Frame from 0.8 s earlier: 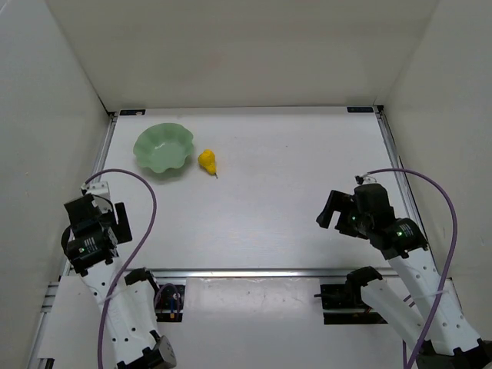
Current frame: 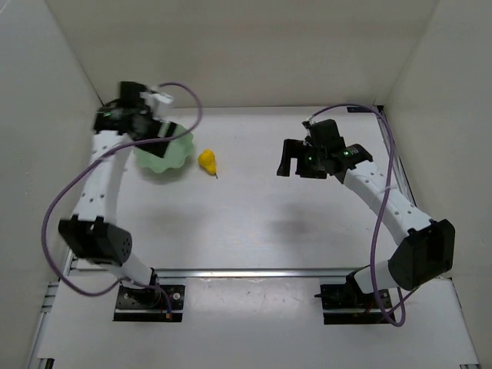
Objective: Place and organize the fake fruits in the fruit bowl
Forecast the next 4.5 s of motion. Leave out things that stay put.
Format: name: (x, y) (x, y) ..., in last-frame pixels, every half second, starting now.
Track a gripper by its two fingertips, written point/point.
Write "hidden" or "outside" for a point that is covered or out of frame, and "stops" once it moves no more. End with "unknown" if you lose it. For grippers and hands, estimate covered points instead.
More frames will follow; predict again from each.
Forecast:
yellow pear: (207, 161) (207, 161) hidden hidden hidden hidden (175, 141) (174, 148) stops
robot's left gripper: (136, 141)/(163, 153) (196, 140)/(202, 164) (211, 151)/(203, 173) (209, 161)/(208, 164) (219, 129)/(219, 138) (175, 100)/(180, 108) (174, 123)/(180, 133) (160, 116)/(176, 135) (77, 175)/(109, 178) (90, 236)/(120, 231)
robot's right gripper: (278, 173)/(303, 175) (290, 189)/(315, 193) (292, 192)/(317, 198) (292, 197)/(317, 202) (291, 193)/(317, 198) (291, 193)/(317, 198) (295, 198)/(321, 204) (299, 196)/(325, 202) (324, 197)/(352, 205) (322, 198)/(350, 204)

